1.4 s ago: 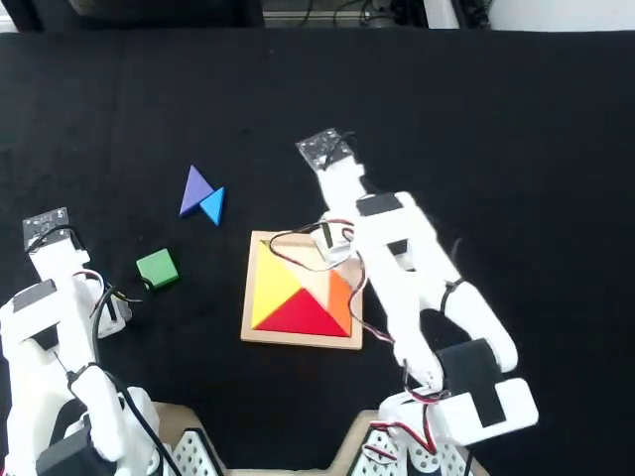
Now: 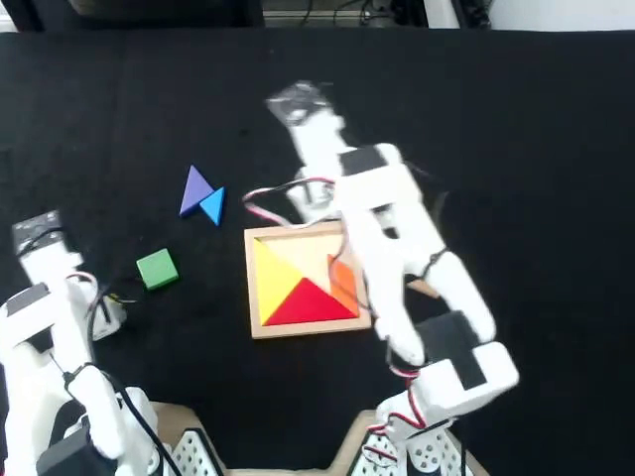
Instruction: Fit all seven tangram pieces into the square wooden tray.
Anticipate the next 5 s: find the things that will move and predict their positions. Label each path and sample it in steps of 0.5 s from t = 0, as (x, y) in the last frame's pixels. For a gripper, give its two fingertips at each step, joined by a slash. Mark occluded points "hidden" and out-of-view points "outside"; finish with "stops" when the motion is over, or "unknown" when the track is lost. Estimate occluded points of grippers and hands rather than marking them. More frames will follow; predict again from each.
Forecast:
purple triangle: (195, 190) hidden hidden hidden (235, 215) (229, 220) (220, 229) (210, 238) (206, 243) (204, 250) (205, 252)
small blue triangle: (213, 205) hidden hidden hidden (232, 239) (232, 241) (231, 244) (230, 248) hidden (230, 244) (230, 244)
left gripper: (119, 327)/(109, 331) (102, 339)/(93, 344) (84, 350)/(76, 358) (77, 355)/(69, 363) stops
right gripper: (314, 222)/(325, 217) (268, 220)/(279, 213) (222, 217)/(232, 209) (216, 212)/(226, 203) (238, 204)/(248, 196) (235, 208)/(248, 199) (217, 219)/(233, 208) (200, 230)/(217, 217) (191, 236)/(217, 224) (186, 247)/(220, 235) (185, 252)/(220, 237)

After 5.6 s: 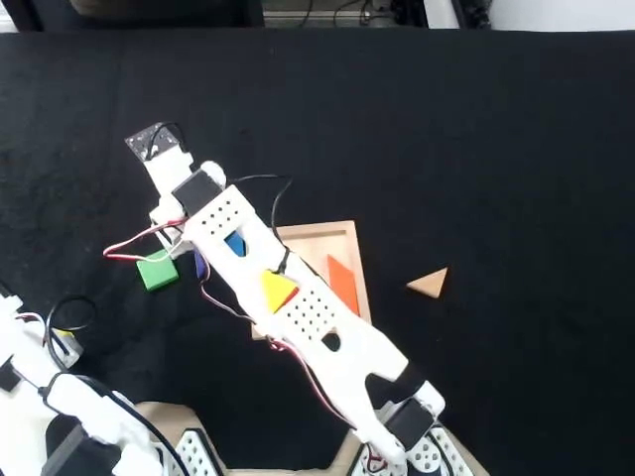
purple triangle: (207, 254) hidden hidden hidden hidden hidden hidden hidden (209, 213) (287, 192) (338, 221)
right gripper: (187, 254)/(222, 238) (189, 266)/(227, 244) (189, 262)/(222, 241) (190, 262)/(217, 240) (191, 265)/(212, 244) (191, 264)/(211, 243) (194, 252)/(214, 232) (197, 238)/(217, 218) (201, 223)/(220, 204) (280, 201)/(300, 182) (331, 231)/(350, 212)

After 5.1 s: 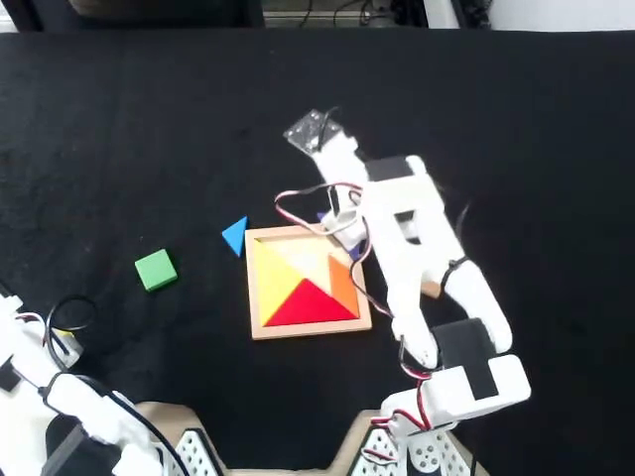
purple triangle: (346, 229) (336, 234) (336, 236) (337, 240) (340, 237) (338, 239) (339, 239) (339, 240) (339, 242) stops
right gripper: (339, 240)/(358, 221) (331, 246)/(350, 226) (331, 247)/(350, 227) (332, 252)/(351, 232) (334, 250)/(353, 230) (332, 252)/(352, 232) (331, 251)/(354, 230) (331, 247)/(355, 226) (333, 244)/(357, 223) (335, 240)/(359, 221) (340, 243)/(363, 225)

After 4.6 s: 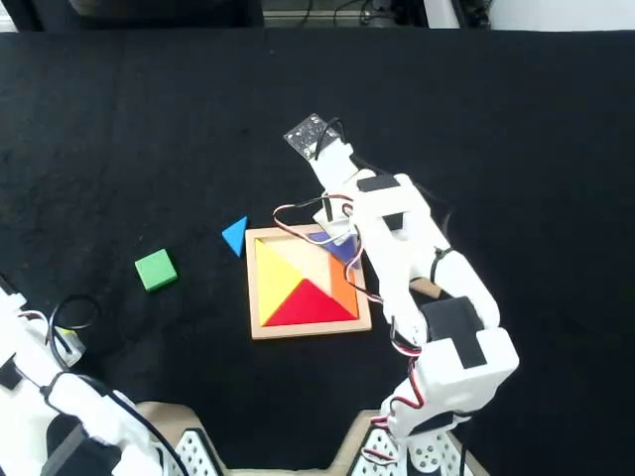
right gripper: (335, 239)/(359, 220) (342, 244)/(364, 226) (348, 250)/(370, 231) (350, 257)/(371, 239) (337, 271)/(356, 253) (327, 281)/(344, 262) (326, 282)/(341, 263) (330, 281)/(346, 262) (353, 281)/(371, 265) (395, 286)/(414, 271) (425, 302)/(442, 286)

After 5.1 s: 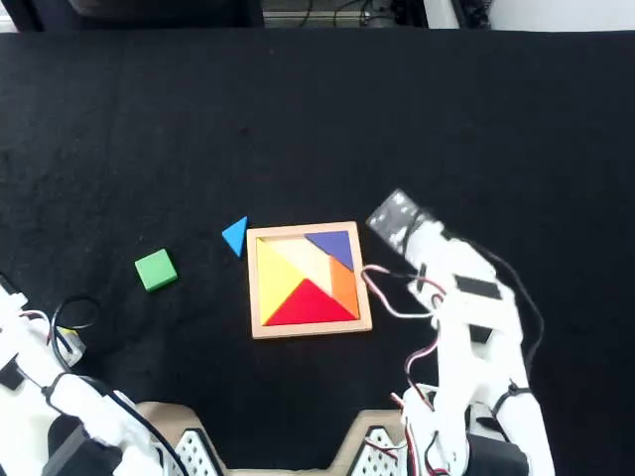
small tan triangle: hidden hidden hidden hidden hidden hidden (428, 266) (428, 266) (428, 266) (427, 266) (431, 282)
right gripper: (431, 305)/(447, 289) (427, 311)/(439, 291) (423, 316)/(431, 294) (423, 314)/(428, 290) (429, 300)/(434, 276) (431, 280)/(439, 256) (434, 261)/(443, 237) (443, 277)/(453, 254) (439, 272)/(449, 249) (433, 273)/(443, 250) (443, 285)/(451, 262)

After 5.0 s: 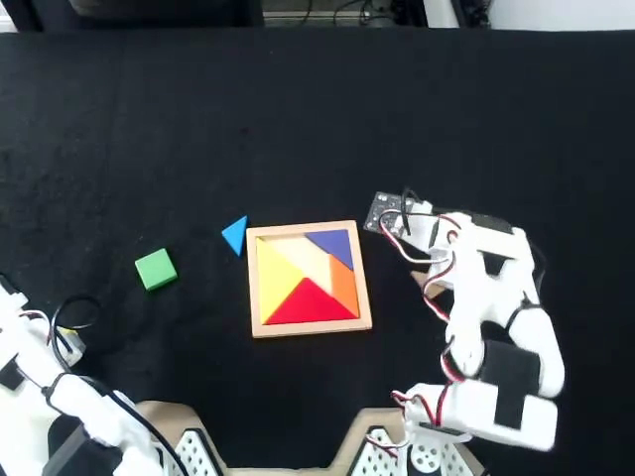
right gripper: (443, 285)/(451, 262) (433, 297)/(438, 274) (421, 301)/(425, 279) (418, 295)/(422, 273) (418, 285)/(424, 265) (416, 277)/(424, 258) (415, 273)/(424, 255) (420, 279)/(428, 261) (432, 272)/(442, 257) (435, 278)/(450, 269) (433, 293)/(450, 291)

